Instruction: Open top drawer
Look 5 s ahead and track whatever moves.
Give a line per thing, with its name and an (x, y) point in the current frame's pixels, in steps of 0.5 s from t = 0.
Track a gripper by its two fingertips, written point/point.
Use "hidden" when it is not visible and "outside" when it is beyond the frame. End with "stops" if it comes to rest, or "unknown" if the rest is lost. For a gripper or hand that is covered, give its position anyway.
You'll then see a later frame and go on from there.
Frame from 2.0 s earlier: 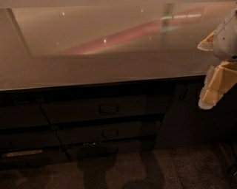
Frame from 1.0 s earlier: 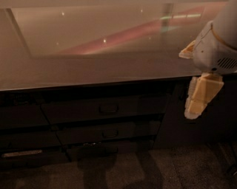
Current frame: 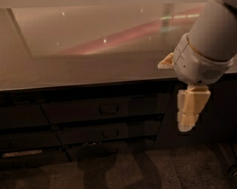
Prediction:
white gripper with yellow fingers: (158, 67)/(184, 130) (153, 69)/(194, 129) (151, 70)/(196, 128) (153, 73)/(192, 125) (151, 84)/(187, 126) (150, 87)/(184, 126) (150, 87)/(183, 129) (151, 86)/(183, 133) (151, 86)/(182, 133) (151, 88)/(181, 131) (151, 90)/(181, 129)

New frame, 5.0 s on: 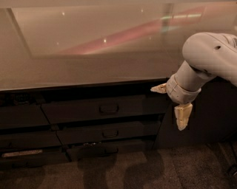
white gripper with yellow fingers: (151, 90)/(181, 129) (151, 90)/(179, 129) (151, 90)/(177, 129) (144, 92)/(170, 130) (124, 100)/(153, 134) (124, 102)/(154, 135) (124, 103)/(155, 137) (124, 103)/(155, 137) (124, 103)/(156, 137) (124, 104)/(157, 138) (124, 105)/(157, 139)

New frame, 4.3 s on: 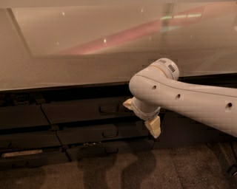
white gripper with yellow fingers: (124, 104)/(156, 137) (124, 105)/(157, 139) (125, 106)/(158, 140) (126, 106)/(158, 141) (127, 104)/(159, 139) (132, 99)/(161, 136) (137, 95)/(163, 132) (139, 95)/(162, 134) (142, 93)/(162, 131) (144, 93)/(163, 128) (145, 93)/(163, 128)

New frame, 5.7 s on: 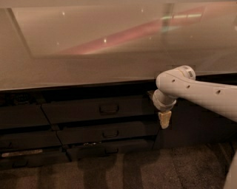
white gripper with yellow fingers: (148, 92)/(164, 128) (149, 92)/(163, 126) (149, 92)/(158, 119) (149, 93)/(155, 112) (149, 93)/(153, 110) (149, 93)/(153, 109) (149, 93)/(153, 108) (150, 95)/(154, 109) (150, 96)/(155, 110) stops

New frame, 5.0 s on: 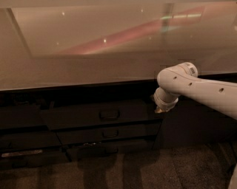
dark drawer with metal handle: (106, 111) (106, 112) (106, 112) (106, 113) (106, 114) (106, 114) (106, 114) (105, 116) stops
white gripper with yellow fingers: (150, 97)/(155, 111) (151, 98)/(155, 113) (151, 99)/(156, 114) (151, 100)/(156, 115) (152, 102)/(157, 117) (152, 102)/(157, 117) (153, 103)/(157, 118) (153, 105)/(158, 120) (153, 105)/(158, 120) (153, 107)/(159, 121) (154, 108)/(159, 122)

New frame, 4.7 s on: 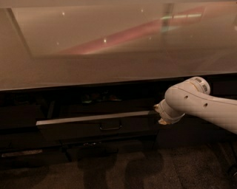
dark drawer with metal handle: (105, 116) (105, 117) (105, 117) (105, 118) (105, 118) (105, 118) (105, 119) (105, 119) (105, 120) stops
white gripper with yellow fingers: (154, 107)/(159, 122) (153, 108)/(159, 123) (153, 109)/(159, 124) (153, 109)/(159, 124) (153, 110)/(159, 125) (153, 110)/(159, 126) (153, 111)/(159, 126) (153, 112)/(159, 127) (153, 113)/(159, 128) (152, 113)/(159, 128) (153, 115)/(161, 131)

